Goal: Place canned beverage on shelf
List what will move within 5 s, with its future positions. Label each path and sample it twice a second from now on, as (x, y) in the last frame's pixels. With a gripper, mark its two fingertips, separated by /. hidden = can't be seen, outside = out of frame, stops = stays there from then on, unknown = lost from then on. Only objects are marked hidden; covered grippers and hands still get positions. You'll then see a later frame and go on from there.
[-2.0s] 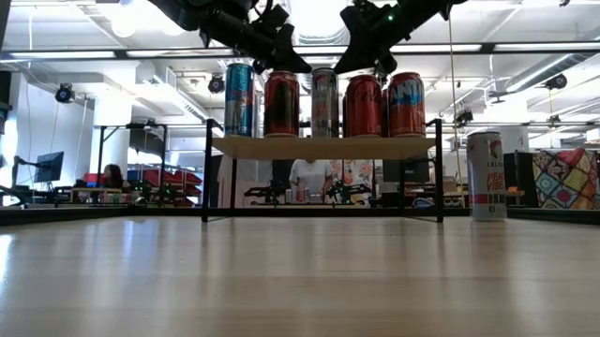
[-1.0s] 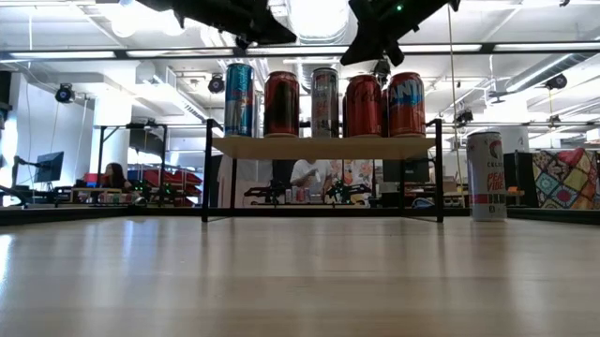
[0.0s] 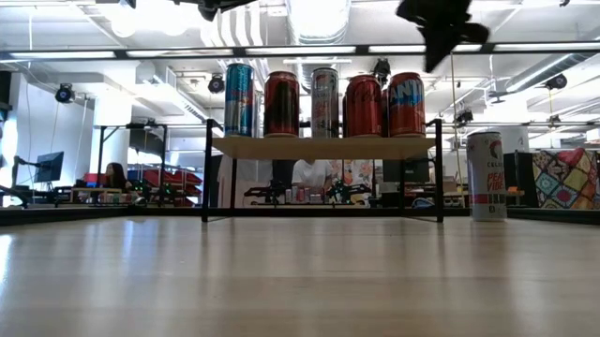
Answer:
white Celsius can with pink stripe: (487, 176) (487, 176) (487, 176) (487, 176) (487, 176) (487, 176) (487, 176) (487, 176) (485, 171) (479, 149) (472, 126)
robot's left gripper: outside outside outside (249, 2)/(249, 2) (250, 2)/(250, 2) (249, 3)/(249, 3) (249, 4)/(249, 4) (249, 5)/(249, 5) (249, 5)/(249, 5) (249, 4)/(249, 4) outside
robot's right gripper: (427, 73)/(427, 73) (471, 80)/(471, 80) (486, 97)/(486, 97) (479, 114)/(479, 114) (482, 124)/(487, 124) (474, 128)/(502, 126) (467, 132)/(500, 130) (469, 145)/(500, 140) (469, 148)/(495, 144) (472, 144)/(494, 141) (464, 97)/(486, 96)

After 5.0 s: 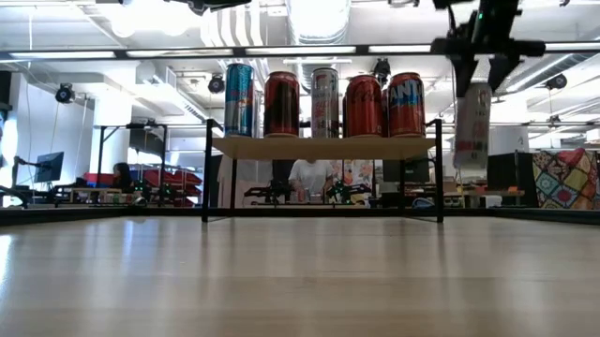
white Celsius can with pink stripe: (472, 126) (474, 87) (463, 69) (413, 49) (353, 46) (338, 61) (336, 74) (333, 80) (331, 82) (331, 82) (332, 87)
robot's right gripper: (464, 97)/(486, 96) (469, 55)/(490, 58) (463, 38)/(482, 48) (411, 12)/(426, 32) (355, 6)/(371, 24) (332, 24)/(349, 36) (333, 41)/(352, 48) (331, 48)/(349, 54) (327, 49)/(345, 54) stops

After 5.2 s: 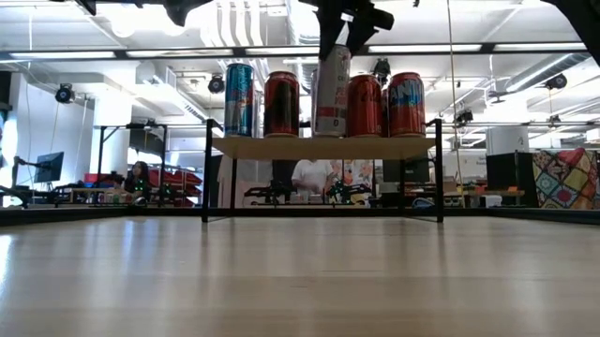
robot's right gripper: (327, 59)/(345, 62) (325, 60)/(343, 63) (323, 60)/(342, 63) (323, 61)/(342, 64) (322, 61)/(342, 64) (318, 65)/(339, 67) (315, 64)/(337, 67) (317, 64)/(339, 66) (312, 62)/(335, 63) (300, 49)/(322, 53) (304, 16)/(320, 20)

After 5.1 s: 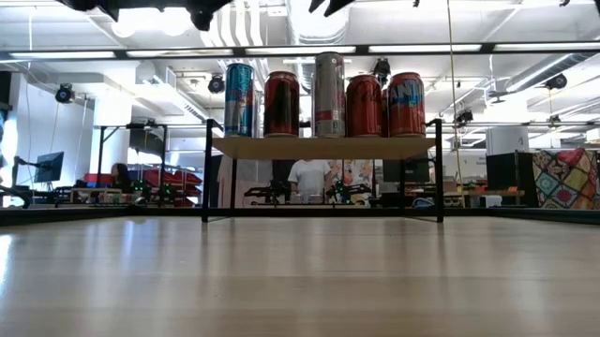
robot's left gripper: outside (284, 4)/(284, 4) (310, 44)/(310, 44) (316, 36)/(316, 36) (322, 50)/(322, 50) (326, 47)/(326, 47) (326, 56)/(326, 56) (326, 56)/(326, 56) (323, 59)/(323, 59) (322, 60)/(322, 60) (323, 39)/(323, 39)
robot's right gripper: (312, 14)/(325, 18) (357, 25)/(360, 26) (363, 47)/(363, 47) (349, 53)/(349, 53) (348, 57)/(348, 57) (349, 64)/(349, 64) (348, 61)/(348, 61) (348, 61)/(348, 61) (345, 60)/(345, 60) (344, 61)/(344, 61) (349, 58)/(349, 58)

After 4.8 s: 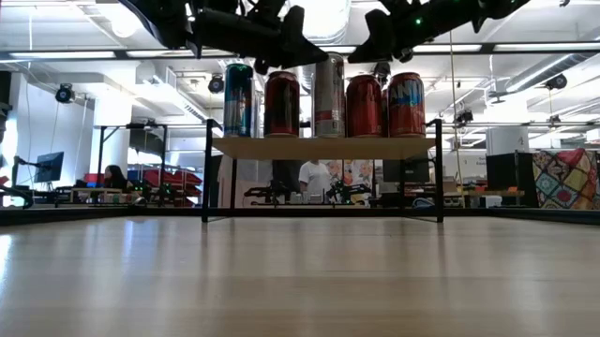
robot's left gripper: (324, 55)/(324, 55) (320, 28)/(320, 28) (321, 37)/(321, 37) (318, 33)/(318, 33) (321, 41)/(321, 41) (319, 46)/(319, 46) (319, 47)/(319, 47) (319, 47)/(319, 47) (319, 47)/(319, 47) (318, 33)/(318, 33) (318, 43)/(318, 43)
robot's right gripper: (348, 61)/(348, 61) (344, 57)/(344, 57) (342, 61)/(342, 61) (341, 55)/(341, 55) (341, 58)/(341, 58) (341, 60)/(341, 60) (341, 59)/(341, 59) (343, 58)/(343, 58) (341, 55)/(341, 55) (341, 45)/(341, 45) (335, 53)/(335, 53)

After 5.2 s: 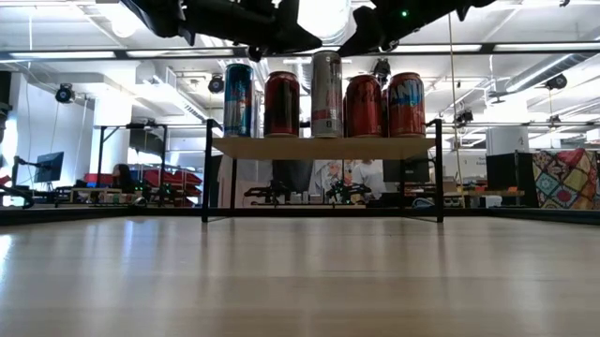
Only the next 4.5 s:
robot's left gripper: (319, 44)/(319, 44) (318, 53)/(318, 53) (317, 53)/(317, 53) (317, 53)/(317, 53) (314, 54)/(314, 54) (314, 48)/(314, 48) (317, 36)/(317, 36) (315, 30)/(315, 30) stops
robot's right gripper: (336, 56)/(336, 56) (337, 57)/(337, 57) (337, 58)/(337, 58) (337, 57)/(337, 57) (337, 56)/(337, 56) (339, 47)/(339, 47) (334, 48)/(334, 48) (332, 60)/(332, 60) (333, 61)/(333, 61) (345, 40)/(345, 40)

